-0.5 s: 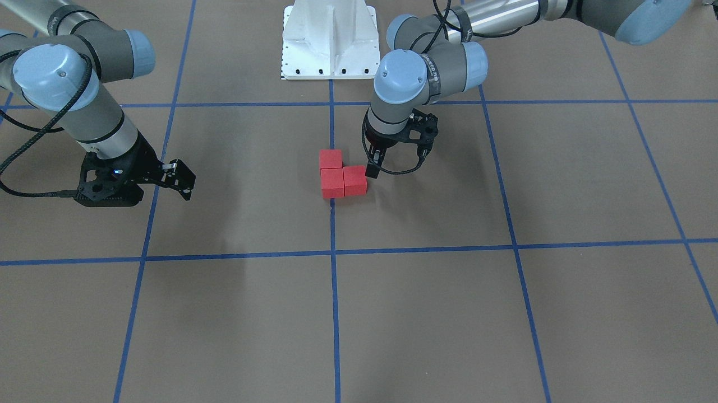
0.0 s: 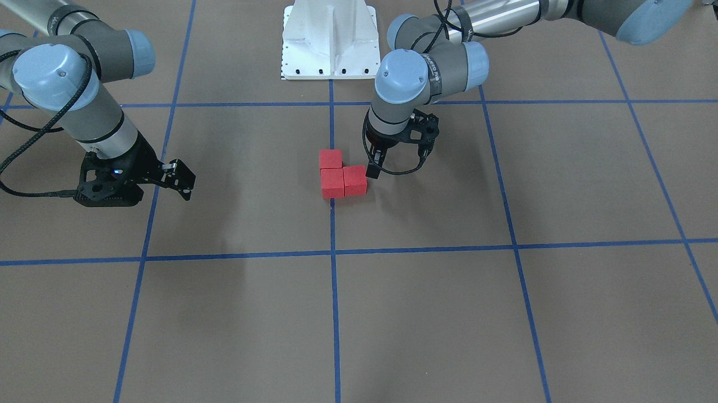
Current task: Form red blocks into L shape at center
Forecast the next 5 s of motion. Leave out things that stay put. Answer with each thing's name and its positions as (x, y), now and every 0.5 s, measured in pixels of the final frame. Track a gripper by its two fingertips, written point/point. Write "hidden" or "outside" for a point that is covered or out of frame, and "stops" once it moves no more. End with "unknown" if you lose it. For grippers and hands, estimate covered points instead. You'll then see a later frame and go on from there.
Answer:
robot's left gripper: (379, 140)/(371, 172) (391, 143)/(381, 176) (465, 132)/(443, 157) (552, 142)/(522, 159) (655, 144)/(618, 152) (715, 146)/(678, 147) outside/(694, 150) outside/(706, 149) stops
robot's right gripper: (187, 198)/(143, 198) (184, 199)/(140, 199) (146, 208)/(100, 206) (62, 202)/(14, 203) outside outside outside outside outside stops

